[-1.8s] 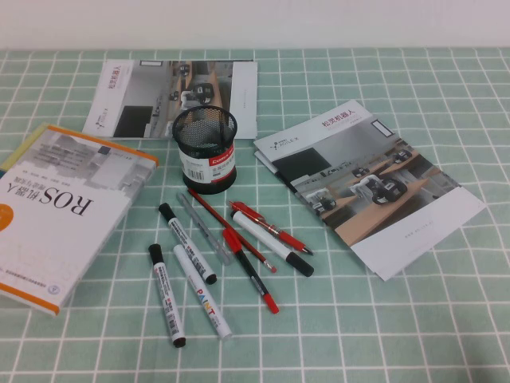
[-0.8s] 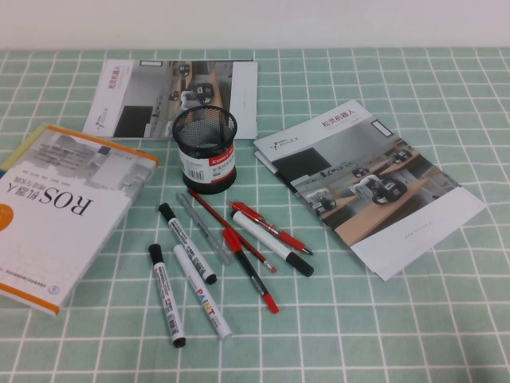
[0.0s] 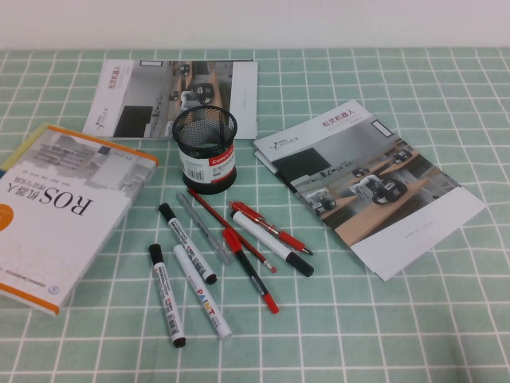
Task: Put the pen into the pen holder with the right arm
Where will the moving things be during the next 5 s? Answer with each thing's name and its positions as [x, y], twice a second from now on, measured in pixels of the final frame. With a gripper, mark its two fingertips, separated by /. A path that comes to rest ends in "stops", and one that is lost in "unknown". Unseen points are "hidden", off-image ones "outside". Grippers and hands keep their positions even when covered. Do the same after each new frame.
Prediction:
red retractable pen: [271, 227] [271, 227] [271, 227] [271, 227] [271, 227] [271, 227] [271, 226] [272, 225] [279, 224] [305, 163] [308, 87]
robot's right gripper: outside outside outside [473, 222]/[473, 222] [308, 215]/[308, 215] [277, 205]/[279, 203] [273, 227]/[281, 219] [270, 228]/[278, 220] [279, 227]/[282, 224] [286, 151]/[291, 147] [305, 95]/[312, 91]

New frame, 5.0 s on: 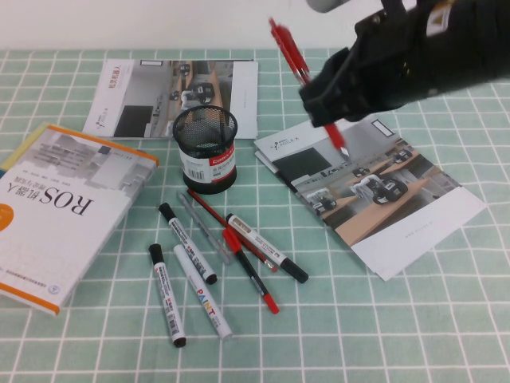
red retractable pen: [308, 87] [226, 81] [180, 89] [205, 96] [229, 102] [210, 77] [190, 53] [187, 89] [186, 102] hidden [212, 128]
robot's right gripper: [305, 95]/[312, 91] [225, 92]/[231, 89] [181, 98]/[186, 94] [180, 97]/[185, 93] [229, 104]/[234, 101] [235, 30]/[241, 28] [187, 54]/[192, 50] [187, 90]/[192, 87] [189, 97]/[193, 94] [181, 116]/[194, 106] [163, 85]/[177, 72]

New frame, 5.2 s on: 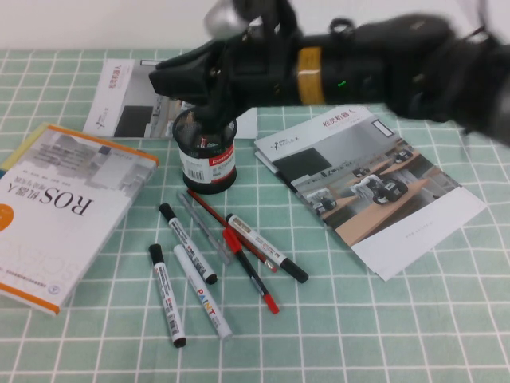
robot's right gripper: [157, 77]/[159, 73] [272, 63]/[272, 62] [436, 184]/[436, 184] outside outside outside outside outside stops

